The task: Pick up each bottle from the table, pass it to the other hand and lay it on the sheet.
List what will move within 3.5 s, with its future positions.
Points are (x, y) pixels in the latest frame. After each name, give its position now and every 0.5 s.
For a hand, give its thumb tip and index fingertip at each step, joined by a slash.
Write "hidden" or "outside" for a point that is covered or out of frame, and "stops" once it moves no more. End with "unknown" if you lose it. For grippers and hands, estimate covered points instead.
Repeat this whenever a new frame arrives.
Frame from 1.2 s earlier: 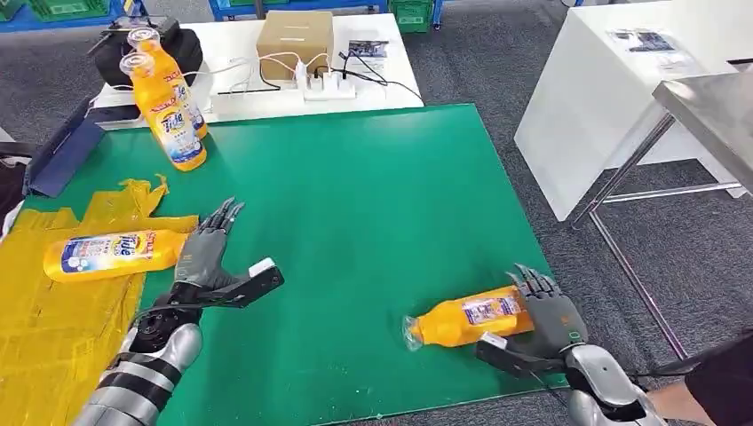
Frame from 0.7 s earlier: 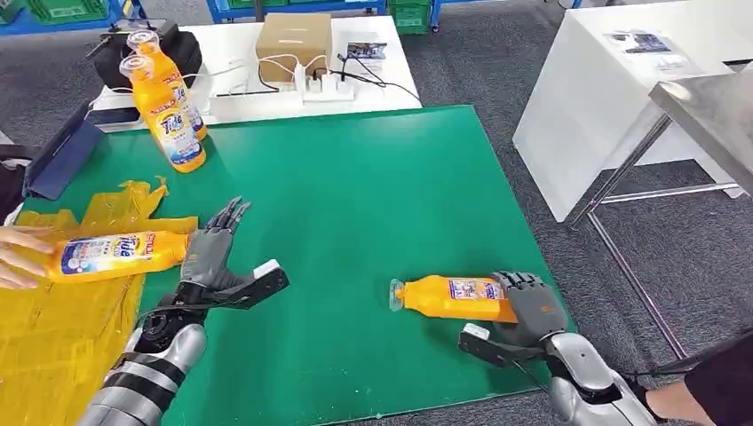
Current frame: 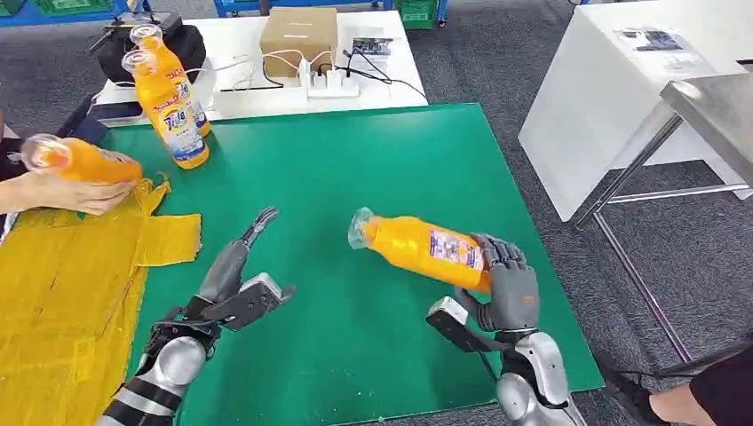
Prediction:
orange detergent bottle: (428, 251) (356, 212) (315, 245) (311, 247) (311, 253) (265, 256) (185, 257) (105, 258)
orange detergent bottle: (84, 162) (166, 136) stops
left robot hand: (294, 288)/(278, 211) (333, 302)/(322, 214) (337, 288)/(327, 185) (337, 287)/(325, 185) (340, 289)/(321, 209) (299, 288)/(279, 224) (226, 282)/(214, 226) (153, 275)/(149, 227)
right robot hand: (456, 291)/(472, 234) (366, 261)/(387, 209) (302, 306)/(328, 254) (300, 308)/(325, 257) (298, 314)/(327, 263) (323, 303)/(362, 244) (363, 280)/(415, 207) (402, 257)/(468, 171)
human hand: (96, 165)/(135, 184) (159, 158)/(193, 166) outside outside outside outside outside outside

